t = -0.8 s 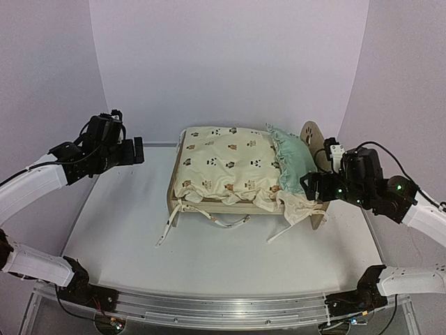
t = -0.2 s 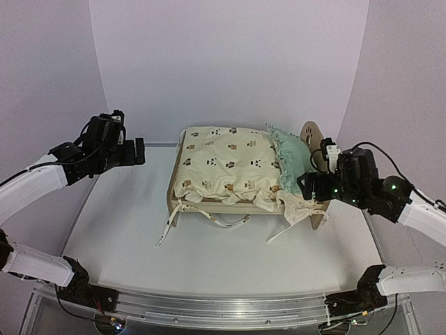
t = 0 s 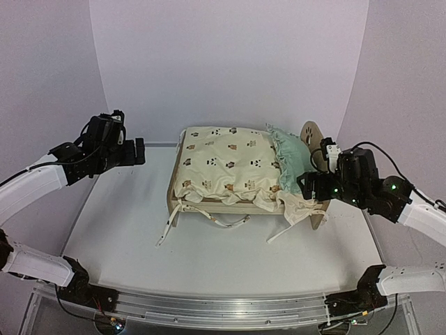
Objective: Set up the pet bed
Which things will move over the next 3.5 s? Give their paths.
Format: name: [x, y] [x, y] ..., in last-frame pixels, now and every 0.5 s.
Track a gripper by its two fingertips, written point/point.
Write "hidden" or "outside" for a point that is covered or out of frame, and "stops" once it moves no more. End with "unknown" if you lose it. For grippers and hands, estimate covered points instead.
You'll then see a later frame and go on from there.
right gripper: [297, 181]/[297, 179] [296, 181]/[296, 179] [295, 182]/[295, 179] [294, 183]/[294, 180] [291, 184]/[292, 181] [288, 185]/[288, 182] [287, 182]/[287, 179] [286, 180]/[286, 177]

